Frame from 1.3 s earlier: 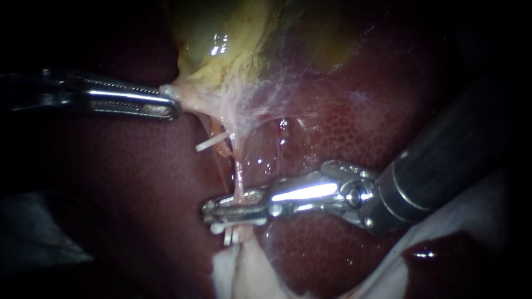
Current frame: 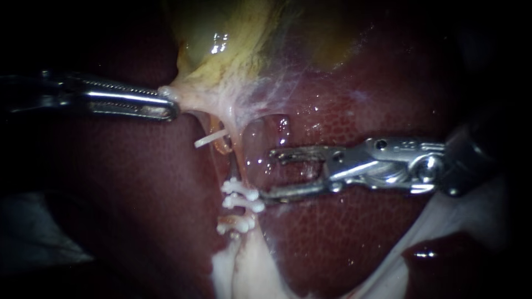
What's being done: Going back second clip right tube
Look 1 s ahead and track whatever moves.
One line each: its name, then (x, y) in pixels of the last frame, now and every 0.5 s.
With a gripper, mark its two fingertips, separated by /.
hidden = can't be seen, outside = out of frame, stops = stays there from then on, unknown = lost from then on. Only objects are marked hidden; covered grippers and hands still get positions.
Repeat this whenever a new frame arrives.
left gripper: (178, 104)/(175, 115) (178, 104)/(175, 115) (196, 114)/(193, 125)
right gripper: (271, 154)/(260, 195) (315, 147)/(309, 198) (327, 145)/(322, 198)

